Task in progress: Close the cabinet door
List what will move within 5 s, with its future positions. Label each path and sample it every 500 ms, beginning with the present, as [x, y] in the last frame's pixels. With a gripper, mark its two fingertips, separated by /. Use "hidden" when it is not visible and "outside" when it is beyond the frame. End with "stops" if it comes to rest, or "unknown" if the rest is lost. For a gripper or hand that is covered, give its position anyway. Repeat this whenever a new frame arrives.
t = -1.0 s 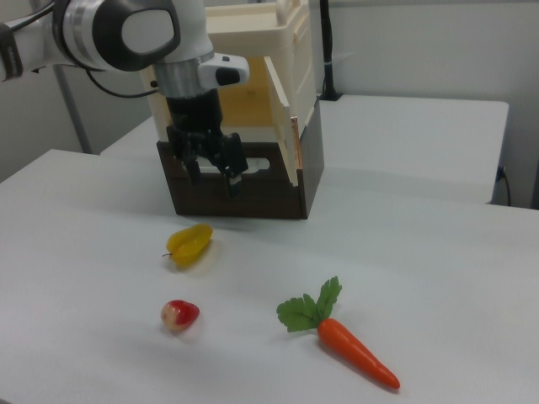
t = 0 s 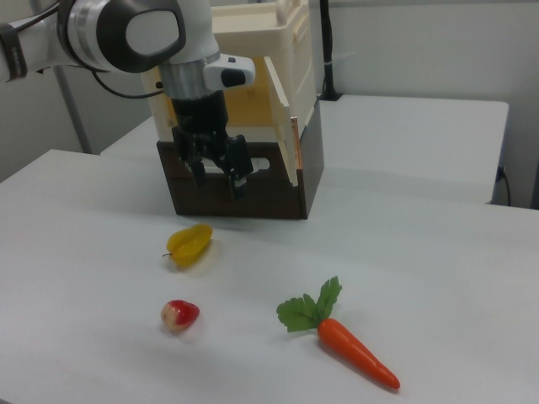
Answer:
cream cabinet door: [282, 119] [282, 119] [282, 119] [282, 119] [282, 119] [277, 118] [250, 117] [226, 115] [223, 107] [220, 98] [217, 92]
gripper: [239, 198]/[205, 186] [236, 200]/[209, 192] [244, 196]/[243, 196] [290, 180]/[289, 180] [326, 158]/[325, 158] [321, 140]/[320, 140] [251, 157]/[251, 157] [202, 134]/[201, 134] [202, 123]/[201, 123] [206, 117]/[205, 117] [208, 114]/[207, 114]

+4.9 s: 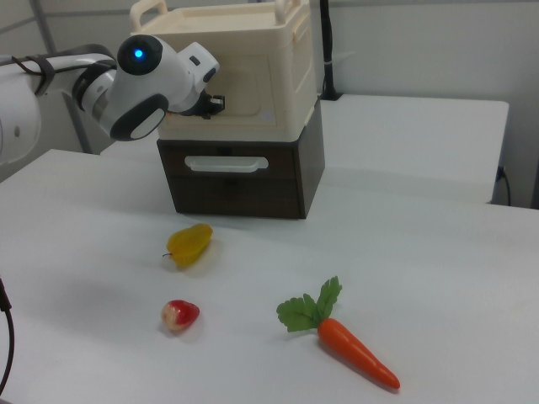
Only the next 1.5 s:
gripper: [208, 114]/[207, 114] [208, 114]/[208, 114] [214, 166]/[206, 163] [224, 197]/[196, 188]

